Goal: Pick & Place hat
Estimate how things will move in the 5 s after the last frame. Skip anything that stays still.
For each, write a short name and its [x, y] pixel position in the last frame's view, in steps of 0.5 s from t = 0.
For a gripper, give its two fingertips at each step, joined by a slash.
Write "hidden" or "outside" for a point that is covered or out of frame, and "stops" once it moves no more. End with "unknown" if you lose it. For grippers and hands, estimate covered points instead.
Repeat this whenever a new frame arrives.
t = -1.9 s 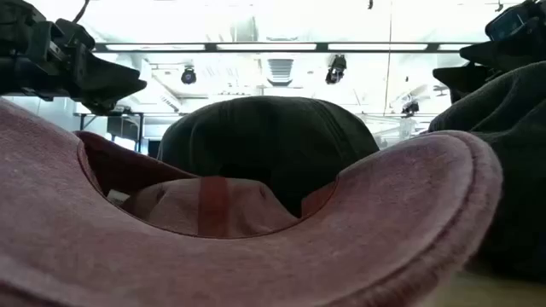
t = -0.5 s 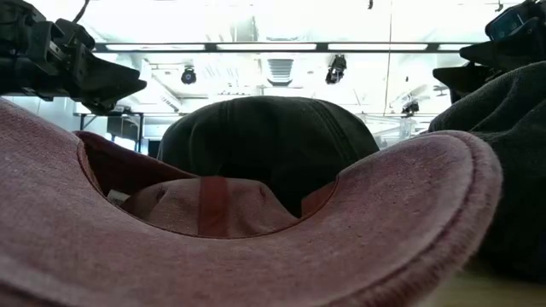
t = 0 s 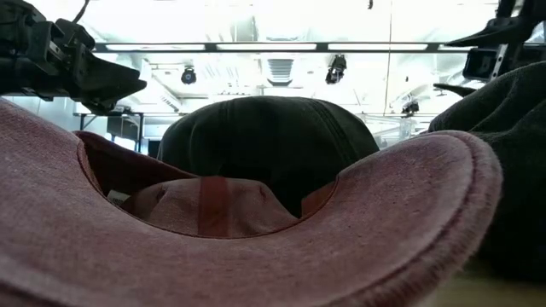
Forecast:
pink baseball cap: [239, 222] [239, 222] [239, 222] [239, 222] [239, 222] [249, 221] [288, 179] [295, 43] hidden [343, 92] [351, 142]
dark gray baseball cap: [269, 158] [269, 158] [269, 158] [269, 158] [265, 159] [249, 159] [248, 144] [277, 149] [241, 187] stops
dark gray baseball cap: [495, 175] [495, 175] [495, 175] [495, 176] [498, 183] [502, 186] [493, 181] [488, 181] stops
robot's right gripper: [442, 50]/[434, 85] [439, 57]/[440, 92] [420, 53]/[440, 93] [333, 32]/[370, 90] [346, 147]/[402, 199] [306, 172]/[354, 225] [367, 105]/[367, 105] outside outside [374, 86]/[374, 86] [370, 103]/[379, 104]

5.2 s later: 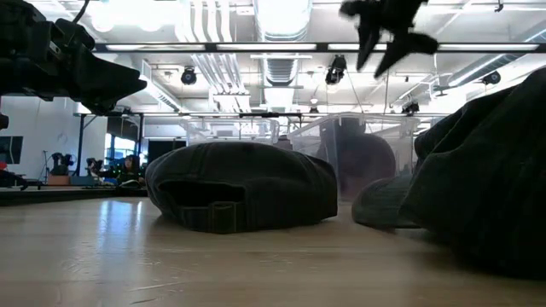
dark gray baseball cap: [241, 187] [241, 187] [205, 187] [122, 189] [80, 192] [69, 191] [65, 190] [62, 190] [72, 188] [127, 147] [225, 79]
robot's left gripper: [142, 85]/[135, 78] [140, 67]/[134, 50] [117, 77]/[114, 55] [64, 131]/[67, 106] [23, 220]/[30, 208] [18, 166]/outside [88, 171]/[81, 168] [101, 212]/[95, 209] [120, 206]/[115, 203] [155, 113]/[154, 104] outside
robot's right gripper: [357, 71]/[372, 78] [350, 83]/[373, 101] [287, 198]/[315, 208] [136, 152]/[156, 182] [219, 136]/[241, 152] [213, 142]/[234, 159] [213, 163]/[235, 181] [184, 172]/[206, 195] [158, 167]/[178, 195] [182, 119]/[183, 120] [273, 21]/[273, 21]

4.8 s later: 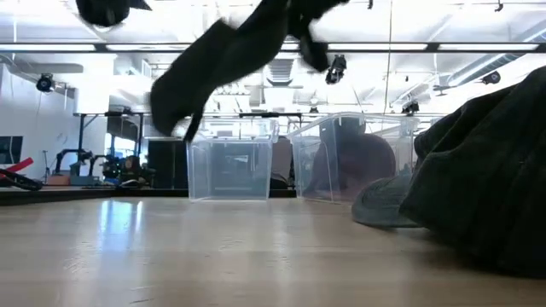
dark gray baseball cap: [215, 63] [239, 102] [241, 155] [239, 163] [239, 165] [239, 165] [239, 165] [239, 165] hidden hidden hidden
dark gray baseball cap: [488, 181] [488, 181] [488, 181] [488, 181] [470, 188] [448, 198] [417, 201] [379, 200] [326, 190] [276, 175] [249, 144]
robot's left gripper: [152, 4]/outside outside [161, 4]/outside [189, 41]/[190, 30] [252, 105]/[253, 91] [241, 110]/[242, 99] [231, 124]/[231, 108] [210, 177]/[218, 150] [191, 180]/[197, 145] [209, 116]/[209, 114] outside
robot's right gripper: [237, 39]/[237, 40] [257, 72]/[258, 73] [241, 72]/[256, 86] [345, 51]/[373, 73] [431, 150]/[501, 177] [367, 230]/[398, 255] [361, 179]/[372, 193] [304, 238]/[321, 245] [240, 216]/[265, 223] [243, 140]/[264, 162] outside

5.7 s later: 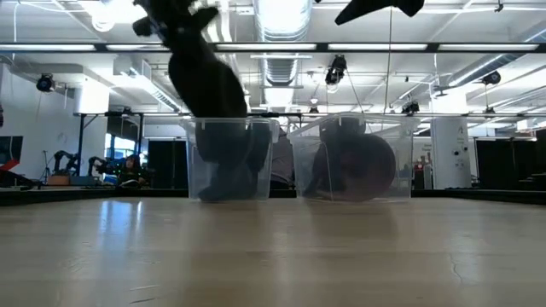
dark gray baseball cap: [212, 101] [225, 131] [234, 146] [234, 141] stops
robot's left gripper: [202, 57]/[202, 57] [237, 99]/[238, 99] [238, 127]/[240, 128] [227, 76]/[233, 74] outside outside outside [120, 94]/[109, 79] [114, 61]/[99, 52] [121, 64]/[108, 54] [121, 66]/[108, 55]
robot's right gripper: [318, 2]/[335, 22] [332, 20]/[352, 38] [347, 46]/[367, 61] [351, 11]/[366, 30] outside outside [422, 20]/[408, 51] [448, 135]/[437, 153] [450, 141]/[440, 158] stops

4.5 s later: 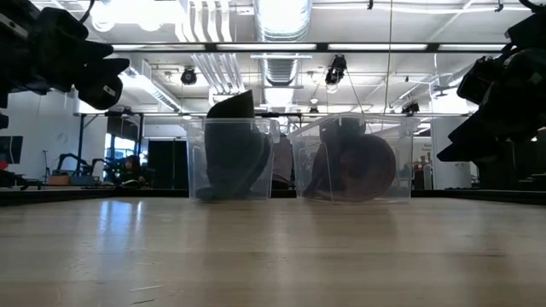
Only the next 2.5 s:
robot's right gripper: [450, 141]/[439, 157] [450, 140]/[439, 157] [448, 72]/[429, 89] [472, 52]/[443, 67] [471, 54]/[442, 72] [471, 54]/[441, 72]

